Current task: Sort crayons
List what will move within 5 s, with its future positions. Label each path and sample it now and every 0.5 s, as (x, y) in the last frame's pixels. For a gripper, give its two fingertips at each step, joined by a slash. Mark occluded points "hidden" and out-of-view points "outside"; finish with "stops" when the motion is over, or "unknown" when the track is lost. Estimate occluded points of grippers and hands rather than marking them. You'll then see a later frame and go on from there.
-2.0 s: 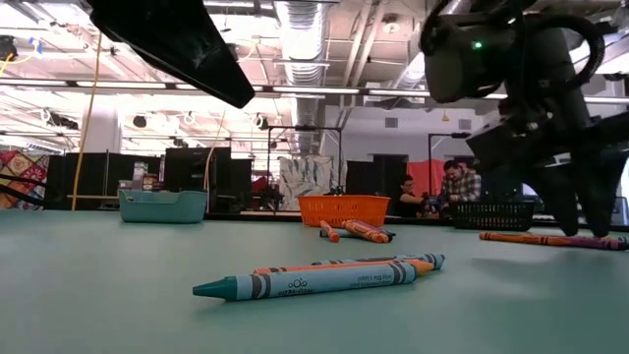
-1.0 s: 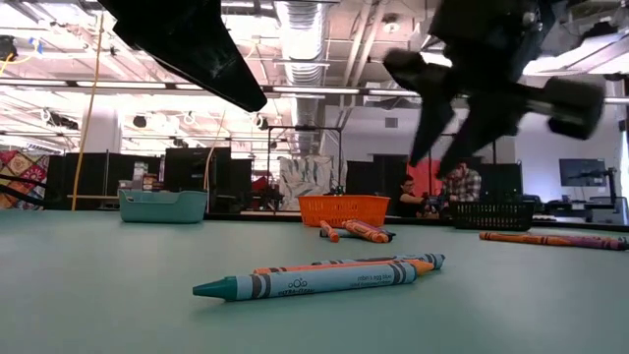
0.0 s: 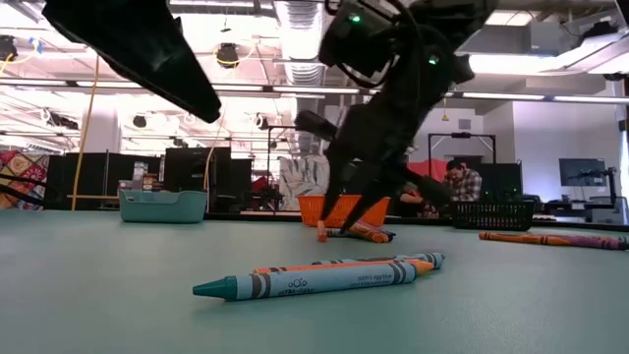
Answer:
red-orange crayon: (321, 231) (298, 232) (274, 233) (255, 234) (257, 234) (252, 234) (255, 234) (263, 173) (272, 111) (281, 61) (292, 70)
robot's left gripper: (221, 117)/(219, 111) (213, 117)/(213, 108) (217, 161)/(228, 166) (242, 182)/(261, 183) (240, 229)/(260, 234) (232, 248)/(245, 253) (238, 250)/(238, 250) (253, 208)/(253, 208) (276, 125)/(276, 125) (295, 59)/(295, 59) (300, 69)/(300, 69)
robot's right gripper: (340, 230)/(323, 219) (329, 224)/(311, 213) (352, 129)/(338, 121) (453, 52)/(438, 53) (483, 34)/(465, 36) (483, 40)/(466, 40) (484, 40)/(467, 40) (484, 40)/(468, 41) (472, 64)/(459, 65) (441, 106)/(429, 106) (404, 110)/(398, 110)

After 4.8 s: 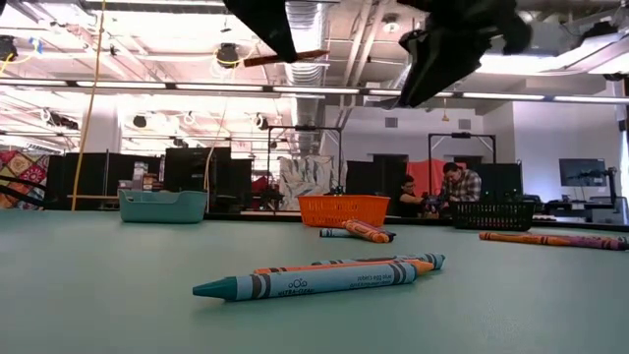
red-orange crayon: (286, 58) (304, 93) (323, 127) (329, 152) (334, 176) (336, 196) hidden hidden hidden hidden hidden
robot's left gripper: (298, 57)/(298, 57) (312, 92)/(312, 92) (326, 130)/(326, 130) (326, 146)/(326, 146) (339, 177)/(339, 177) (343, 177)/(339, 184) (329, 164)/(322, 170) (306, 158)/(289, 151) (275, 128)/(231, 120) (221, 31)/(128, 10) (200, 16)/outside
robot's right gripper: (410, 104)/(402, 103) (408, 128)/(405, 127) (447, 137)/(444, 136) (466, 118)/(463, 120) (493, 108)/(489, 112) (516, 95)/(511, 100) (549, 118)/(545, 122) (520, 174)/(522, 174) (501, 180)/(505, 179) (488, 207)/(493, 207) (491, 208)/(496, 208)

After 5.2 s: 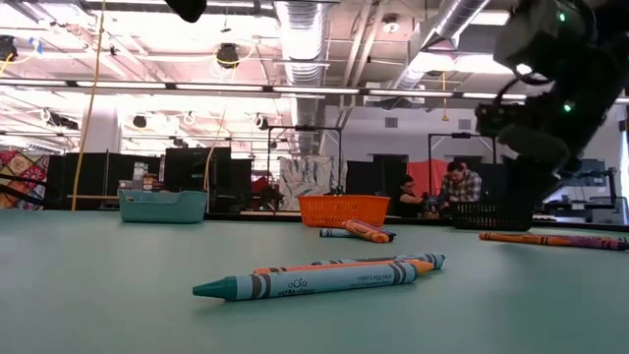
orange crayon: (522, 238) (515, 238) (509, 239) (484, 221) (447, 190) (409, 165) (368, 162) (348, 173) (344, 190) hidden hidden
orange crayon: (365, 231) (362, 232) (360, 232) (335, 233) (295, 235) (259, 237) (242, 237) (235, 237) stops
light orange crayon: (369, 231) (366, 231) (364, 231) (342, 233) (306, 235) (274, 237) (255, 237) (248, 237) stops
purple crayon: (374, 231) (371, 231) (369, 231) (348, 232) (315, 234) (284, 236) (265, 237) (258, 237) stops
robin's egg blue crayon: (307, 281) (298, 281) (289, 281) (284, 281) stops
robot's left gripper: (196, 15)/outside (197, 12)/outside (198, 10)/outside outside (203, 5)/outside (165, 195)/(133, 221) (202, 213)/(187, 241) (203, 216)/(185, 243) (198, 218)/(180, 245) (192, 161)/(174, 187) (154, 73)/(105, 72)
robot's right gripper: (498, 220)/(503, 220) (508, 231)/(512, 231) (505, 236)/(509, 236) (491, 242)/(493, 240) (473, 213)/(473, 213) (392, 160)/(392, 160) (358, 148)/(358, 148) (331, 181)/(331, 181) (336, 185)/(339, 186) (343, 120)/(347, 129) (449, 87)/(426, 105)

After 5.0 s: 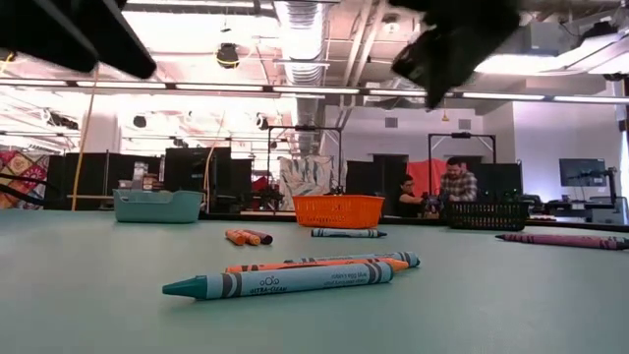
purple crayon: (573, 242) (573, 242) (573, 242) (573, 242) (573, 242) (573, 242) (573, 242) (545, 194) (507, 172) (496, 165) (494, 169)
robin's egg blue crayon: (280, 281) (280, 281) (280, 281) (280, 281) (280, 281) (280, 281) (262, 282) stops
robot's left gripper: (154, 73)/(105, 72) (157, 35)/(105, 15) (157, 38)/(106, 18) (158, 38)/(108, 18) (164, 40)/(116, 22) (164, 40)/(116, 22) (164, 41)/(116, 23) (164, 41)/(116, 23) (164, 41)/(117, 23) (176, 46)/(137, 29) (175, 48)/(140, 25)
robot's right gripper: (449, 87)/(426, 105) (557, 160)/(538, 157) (611, 183)/(600, 180) (620, 222)/(617, 220) (615, 244)/(613, 241) (609, 257)/(607, 255) (616, 248)/(616, 248) (581, 199)/(581, 199) (526, 165)/(526, 165) (514, 159)/(514, 159) (510, 165)/(510, 165)

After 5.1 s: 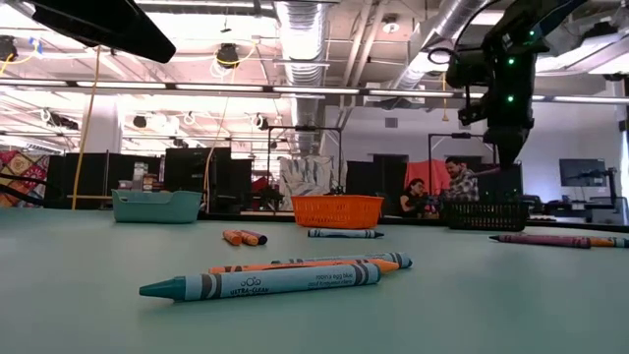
purple crayon: (493, 170) (494, 183) hidden hidden hidden hidden hidden hidden hidden hidden hidden
robot's left gripper: (175, 48)/(140, 25) (176, 48)/(143, 24) (176, 48)/(142, 24) (175, 50)/(140, 28) (174, 50)/(138, 29) (179, 51)/(143, 34) (185, 54)/(152, 39) (185, 54)/(152, 38) (185, 54)/(152, 38) (185, 54)/(151, 38) (189, 57)/(157, 42)
robot's right gripper: (507, 167)/(507, 167) (504, 179)/(506, 177) (496, 183)/(500, 180) (515, 176)/(513, 177) (531, 171)/(528, 172) (553, 210)/(551, 210) (552, 234)/(551, 233) (556, 239)/(555, 238) (557, 238)/(556, 238) (564, 252)/(562, 251) (563, 247)/(563, 246)

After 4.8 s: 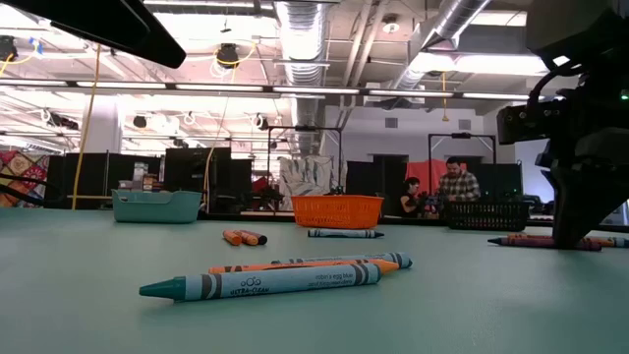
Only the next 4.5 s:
purple crayon: (545, 244) (522, 207) (487, 174) (479, 175) (485, 186) (490, 197) hidden hidden hidden hidden
robot's left gripper: (185, 55)/(151, 40) (187, 58)/(153, 43) (189, 61)/(160, 40) (187, 63)/(163, 37) (190, 62)/(171, 36) (201, 71)/(186, 50) (211, 82)/(199, 71) (223, 115)/(212, 107) (216, 177)/(196, 190) (244, 205)/(226, 212)
robot's right gripper: (566, 256)/(563, 254) (547, 225)/(546, 225) (494, 160)/(494, 160) (498, 170)/(498, 170) (500, 187)/(500, 187) (499, 189)/(500, 187) (499, 189)/(500, 188) (510, 185)/(510, 184) (518, 180)/(514, 179) (537, 177)/(531, 175)

